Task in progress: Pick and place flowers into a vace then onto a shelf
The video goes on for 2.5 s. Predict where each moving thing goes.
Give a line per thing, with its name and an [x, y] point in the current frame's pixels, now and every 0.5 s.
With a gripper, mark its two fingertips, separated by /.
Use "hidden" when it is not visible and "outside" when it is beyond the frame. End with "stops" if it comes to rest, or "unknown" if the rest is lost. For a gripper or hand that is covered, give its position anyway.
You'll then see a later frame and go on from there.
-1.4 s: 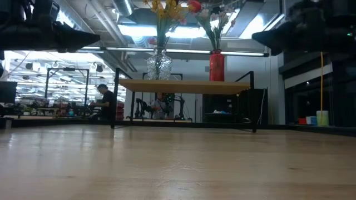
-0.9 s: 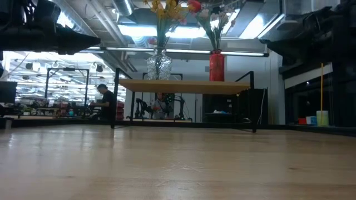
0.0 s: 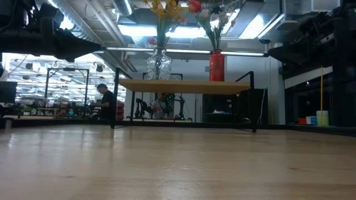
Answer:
robot's right gripper: [269, 50]/[268, 51] [269, 50]/[268, 51] [296, 31]/[294, 32] [291, 44]/[289, 45] stops

